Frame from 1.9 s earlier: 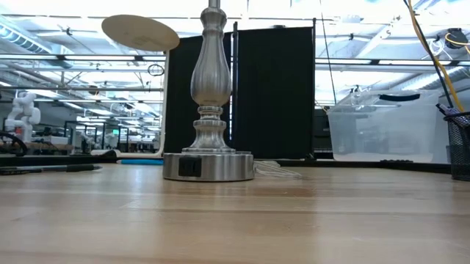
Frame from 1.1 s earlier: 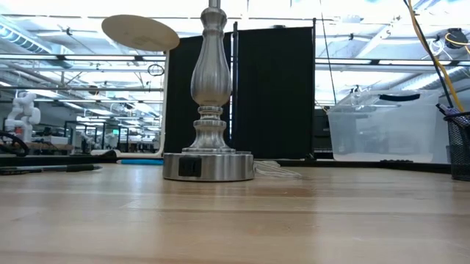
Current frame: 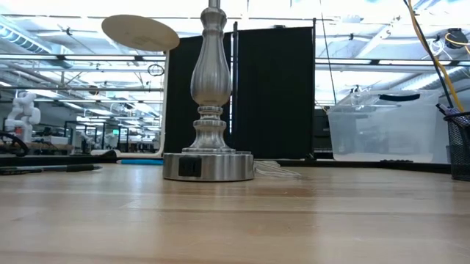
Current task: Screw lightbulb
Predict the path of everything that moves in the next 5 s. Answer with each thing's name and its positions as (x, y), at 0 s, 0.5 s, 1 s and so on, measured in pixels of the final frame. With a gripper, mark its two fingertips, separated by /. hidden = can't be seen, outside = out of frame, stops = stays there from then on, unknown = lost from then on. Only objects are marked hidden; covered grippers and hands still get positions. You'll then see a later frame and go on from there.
robot's left gripper: outside outside outside outside outside outside outside outside (184, 22)/(184, 22) (186, 41)/(186, 41) (190, 52)/(190, 52)

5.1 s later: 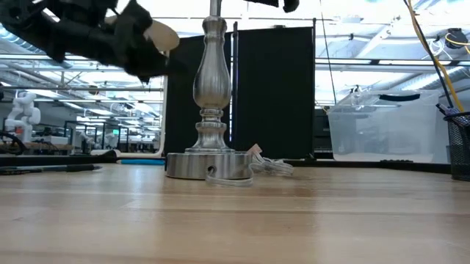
silver table lamp with cord: (211, 102) (211, 102) (214, 103) (219, 103) (230, 103) (232, 103) stops
robot's left gripper: (190, 65)/(190, 65) (192, 61)/(187, 54) (211, 78)/(206, 65) (223, 74)/(219, 56) (242, 81)/(240, 64) (243, 86)/(242, 65) (245, 80)/(248, 57) (267, 88)/(276, 67) (267, 88)/(274, 76) (266, 92)/(273, 82) (265, 94)/(272, 83)

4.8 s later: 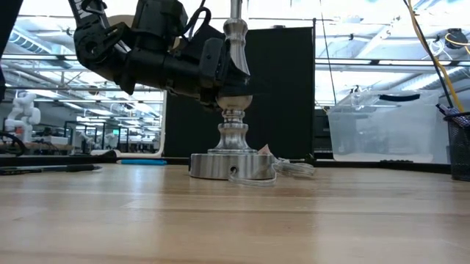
robot's left gripper: (265, 93)/(272, 83) (265, 94)/(272, 84) (265, 94)/(272, 84) (264, 95)/(272, 85) (269, 91)/(272, 79) (272, 83)/(268, 69) (269, 84)/(257, 67) (267, 91)/(256, 75) (268, 95)/(260, 81) (268, 97)/(262, 83) (268, 100)/(266, 87)

